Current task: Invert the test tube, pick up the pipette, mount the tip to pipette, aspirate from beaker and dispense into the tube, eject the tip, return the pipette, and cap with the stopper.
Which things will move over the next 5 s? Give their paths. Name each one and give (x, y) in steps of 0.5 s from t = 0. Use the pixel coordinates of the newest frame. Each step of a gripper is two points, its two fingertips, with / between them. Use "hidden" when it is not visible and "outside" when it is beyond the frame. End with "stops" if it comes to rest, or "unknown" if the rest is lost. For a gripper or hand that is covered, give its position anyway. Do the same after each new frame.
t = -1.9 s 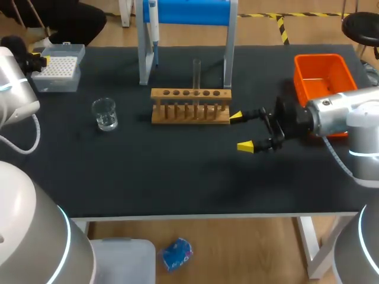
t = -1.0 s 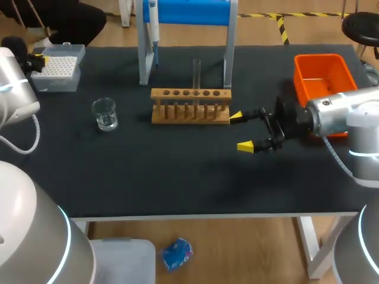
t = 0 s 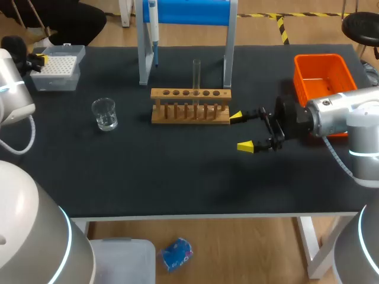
blue pipette tip: (49, 67) (46, 60) (48, 48) (70, 42) (92, 51) (112, 64) (131, 78) (149, 94) (166, 109) (189, 114) (205, 119)
robot's left gripper: (44, 56)/(46, 57) (41, 48)/(42, 48) (41, 36)/(43, 37) (66, 27)/(67, 28) (103, 42)/(103, 43) (122, 58)/(123, 59) (124, 63)/(125, 64) (154, 90)/(155, 91) (169, 98)/(170, 100) (190, 103)/(191, 105) (208, 109)/(209, 111)
robot's right gripper: (235, 146)/(227, 123) (235, 146)/(227, 123) (235, 146)/(227, 123) (235, 146)/(227, 123) (235, 146)/(227, 123) (235, 146)/(227, 123) (235, 146)/(227, 123) (235, 146)/(227, 123) (235, 146)/(227, 123) (231, 145)/(223, 122) (218, 140)/(210, 117)

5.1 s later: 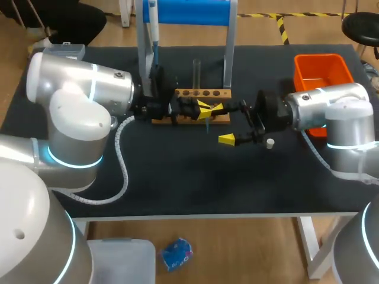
blue pipette tip: (207, 120) (210, 122) (212, 123) (213, 123) (212, 124) (218, 129) (235, 137) (256, 143) stops
robot's left gripper: (210, 110)/(211, 112) (214, 112)/(215, 114) (216, 113)/(217, 115) (216, 113)/(216, 115) (215, 113)/(216, 115) (203, 90)/(210, 106) (172, 70)/(185, 91) (163, 64)/(177, 83) (153, 55)/(169, 72) (140, 31)/(163, 44) (144, 29)/(169, 39)
robot's right gripper: (216, 139)/(208, 115) (210, 135)/(203, 115) (205, 131)/(201, 120) (205, 129)/(202, 121) (204, 126)/(203, 125) (207, 130)/(206, 128) (230, 139)/(229, 137) (249, 143)/(249, 142) stops

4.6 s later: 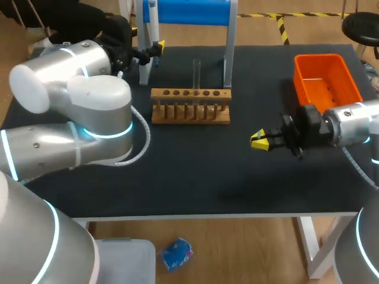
robot's left gripper: (139, 31)/(163, 42) (144, 29)/(170, 38) (140, 24)/(167, 29) (142, 22)/(168, 26) (144, 21)/(170, 25) (149, 19)/(162, 21) (148, 16)/(160, 18) (147, 14)/(159, 16) (146, 14)/(157, 16) (147, 13)/(154, 14) (147, 1)/(154, 3)

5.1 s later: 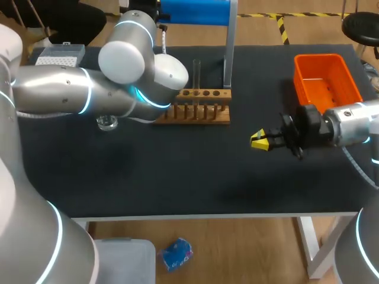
blue pipette tip: (256, 143) (256, 143) (256, 143) (256, 143) (256, 143) (256, 143) (256, 143) (256, 143) (248, 141) (237, 138) (226, 135)
white and blue pipette: hidden hidden hidden (181, 30) (184, 43) (188, 48) (200, 58) (212, 67) (216, 68) (218, 67) (220, 66)
robot's left gripper: outside outside outside (182, 15)/(189, 19) (186, 29)/(192, 34) (187, 31)/(192, 36) (204, 46)/(206, 53) (217, 54)/(219, 61) (226, 57)/(229, 64) stops
robot's right gripper: (249, 143)/(249, 142) (249, 143)/(249, 142) (249, 143)/(249, 142) (249, 143)/(249, 142) (249, 143)/(249, 142) (249, 143)/(249, 142) (249, 143)/(249, 142) (249, 143)/(249, 142) (249, 143)/(249, 142) (244, 142)/(243, 140) (218, 135)/(218, 134)

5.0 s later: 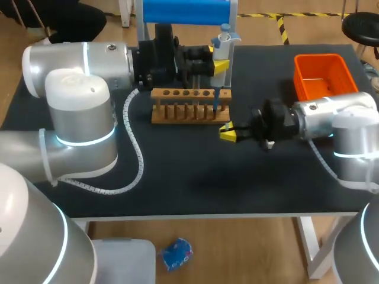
blue pipette tip: (226, 135) (221, 131) (217, 126) (214, 123) (213, 123) (212, 123) stops
robot's right gripper: (218, 135)/(218, 134) (211, 131)/(210, 129) (208, 125)/(208, 124) (206, 122)/(206, 120) (207, 122)/(206, 121) (205, 123)/(204, 121) (205, 121)/(204, 120) (206, 121)/(205, 120) (205, 121)/(205, 119) stops

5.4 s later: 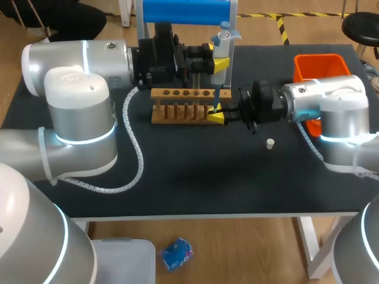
blue pipette tip: (214, 118) (214, 117) (213, 116) (211, 115) (199, 113) (190, 113) (179, 113) (154, 112) (135, 112) (120, 102) (106, 102)
white and blue pipette: (220, 64) (221, 64) (221, 63) (218, 66) (204, 65) (193, 65) (178, 66) (149, 68) (126, 69) (113, 58) (97, 58)
robot's left gripper: (226, 53)/(229, 60) (226, 52)/(229, 59) (227, 51)/(229, 58) (226, 54)/(229, 61) (218, 52)/(221, 59) (195, 53)/(198, 60) (186, 47)/(188, 54) (145, 52)/(147, 58) (130, 56)/(132, 62) (115, 44)/(118, 51) (100, 45)/(102, 51)
robot's right gripper: (206, 117)/(205, 115) (205, 115)/(205, 113) (205, 114)/(205, 112) (211, 123)/(206, 111) (236, 135)/(226, 112) (241, 138)/(231, 114) (231, 138)/(223, 114) (200, 148)/(193, 123) (191, 146)/(184, 122) (187, 144)/(181, 120) (171, 143)/(170, 118)

